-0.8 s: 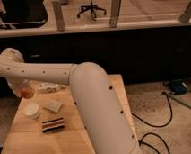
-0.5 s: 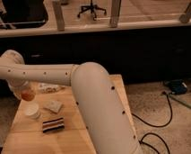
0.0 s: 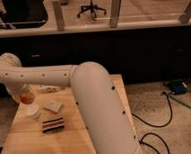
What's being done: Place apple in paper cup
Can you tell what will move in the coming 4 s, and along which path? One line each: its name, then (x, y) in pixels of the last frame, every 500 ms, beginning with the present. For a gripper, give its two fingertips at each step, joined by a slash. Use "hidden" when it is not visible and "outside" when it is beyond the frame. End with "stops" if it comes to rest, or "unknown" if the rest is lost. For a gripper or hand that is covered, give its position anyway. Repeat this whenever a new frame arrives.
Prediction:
red apple: (27, 98) (29, 98) (30, 99) (31, 100) (32, 105) (33, 111) stops
robot gripper: (19, 102)/(34, 97) (21, 101)/(36, 97) (22, 102)/(38, 97) (22, 102)/(38, 98) (20, 103)/(40, 97) (16, 104)/(42, 95) stops

